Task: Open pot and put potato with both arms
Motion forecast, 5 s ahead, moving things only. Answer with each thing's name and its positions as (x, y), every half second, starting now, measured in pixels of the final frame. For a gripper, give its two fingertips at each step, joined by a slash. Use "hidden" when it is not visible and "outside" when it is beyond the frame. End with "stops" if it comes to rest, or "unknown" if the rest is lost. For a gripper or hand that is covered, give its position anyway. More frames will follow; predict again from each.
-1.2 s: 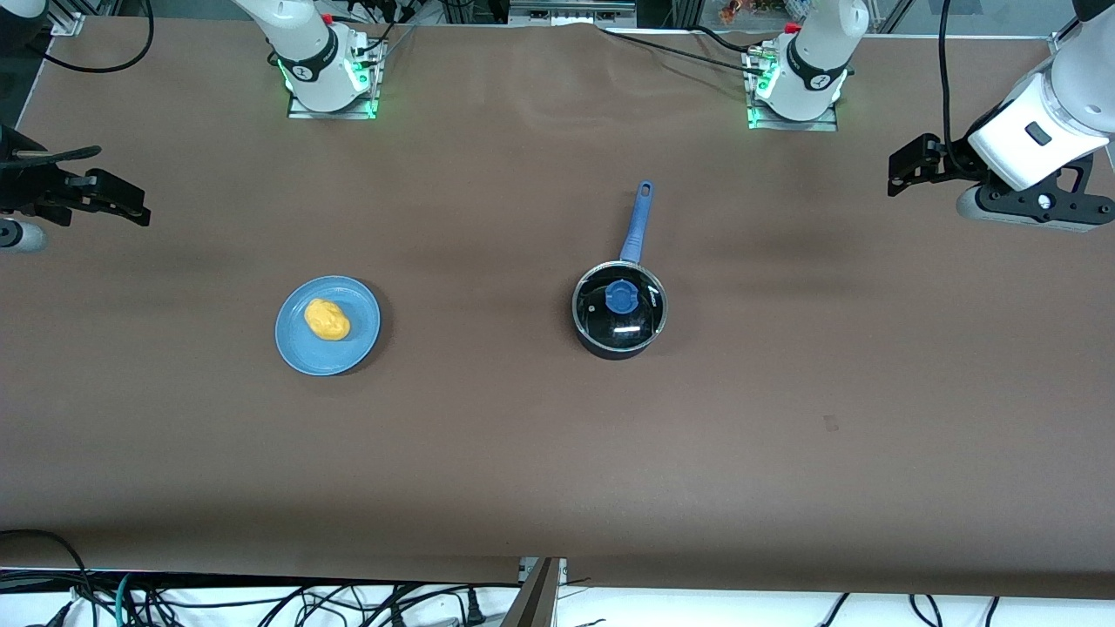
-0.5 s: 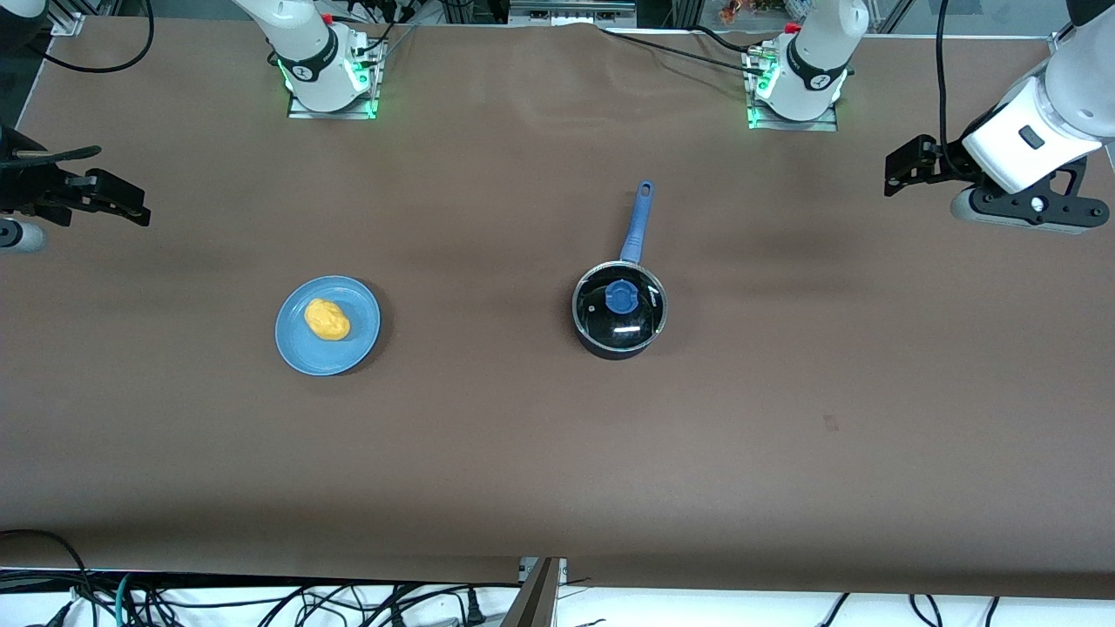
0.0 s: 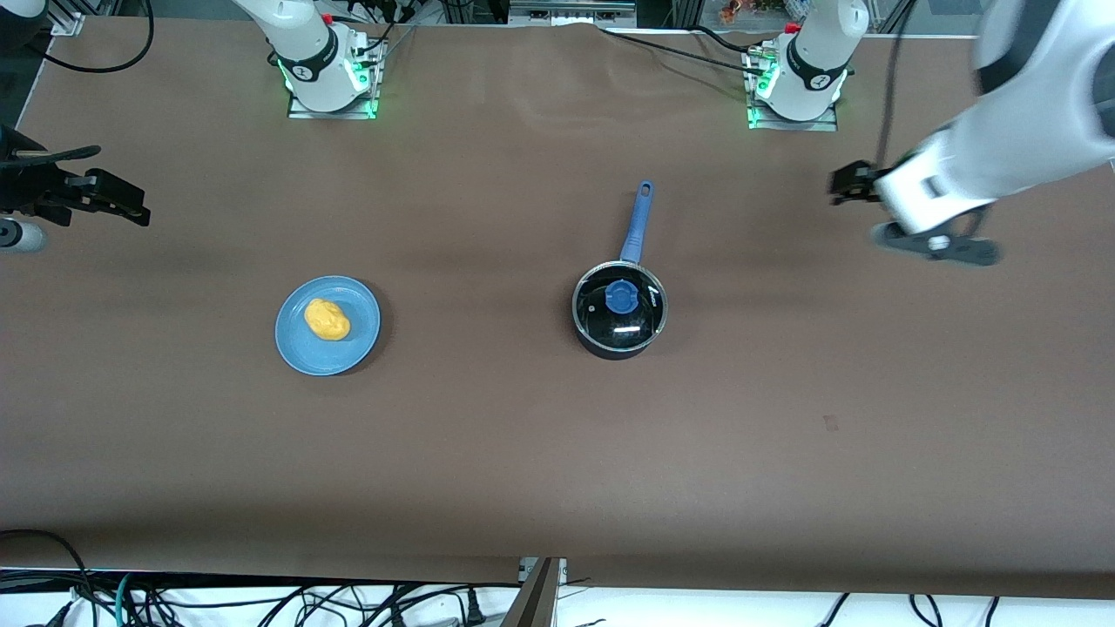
yellow potato: (326, 319) (326, 319) (326, 319) (326, 319) (326, 319) (326, 319) (326, 319) (326, 319) (352, 318) (447, 313) (549, 306)
glass lid with blue knob: (618, 305) (618, 305) (618, 305) (618, 305) (618, 305) (653, 300) (738, 295) (820, 322) (838, 332) stops
robot's left gripper: (835, 199)/(899, 212) (693, 254)/(751, 253) (609, 293)/(659, 288) (593, 297)/(642, 293) (600, 300)/(634, 297) (612, 290)/(644, 287) (744, 289)/(780, 288) (840, 317)/(874, 324) (830, 325)/(860, 331) (836, 313)/(886, 325) (891, 259)/(955, 266)
robot's right gripper: (73, 220)/(145, 220) (106, 242)/(175, 239) (205, 315)/(264, 307) (263, 366)/(311, 341) (293, 361)/(329, 328) (314, 347)/(345, 312) (316, 346)/(344, 310) (321, 342)/(339, 317) (335, 349)/(356, 327) (439, 326)/(469, 310) (538, 317)/(569, 312)

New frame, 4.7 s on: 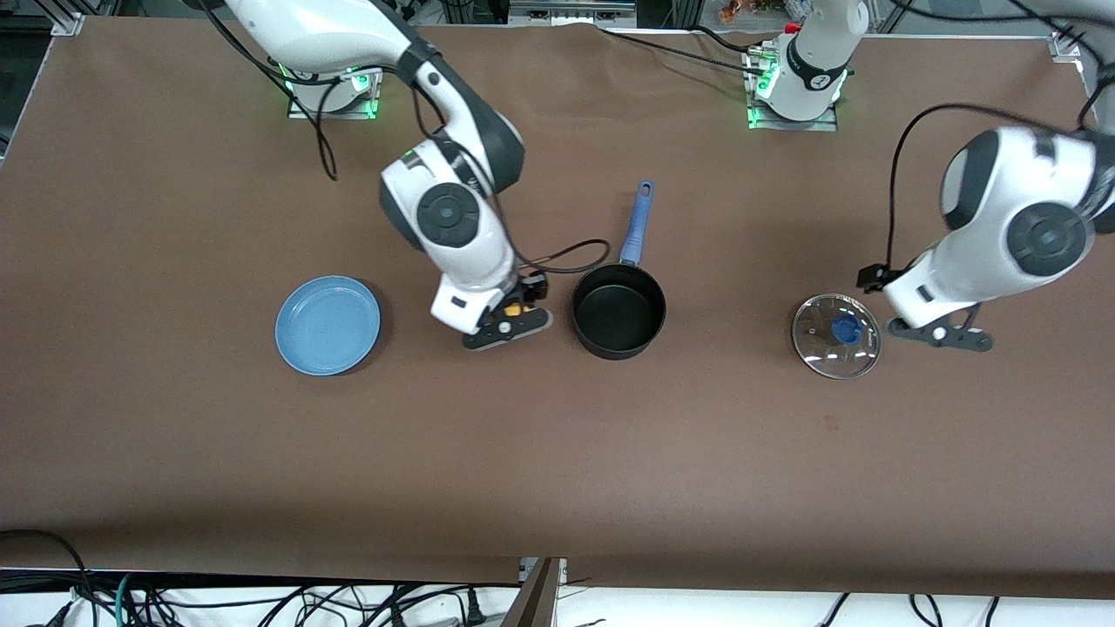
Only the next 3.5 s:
yellow potato: (514, 308) (583, 303) (612, 306) (613, 327) (619, 307) (610, 313) stops
robot's left gripper: (868, 288)/(927, 298) (937, 247)/(1006, 251) (980, 243)/(1053, 243) (960, 215)/(1031, 216) (954, 212)/(1024, 213) (949, 210)/(1019, 210) stops
robot's right gripper: (497, 317)/(528, 307) (571, 314)/(602, 313) (600, 309)/(630, 310) (590, 318)/(632, 320) (519, 325)/(571, 324) (344, 323)/(405, 320) (176, 256)/(246, 254) (105, 189)/(181, 193)

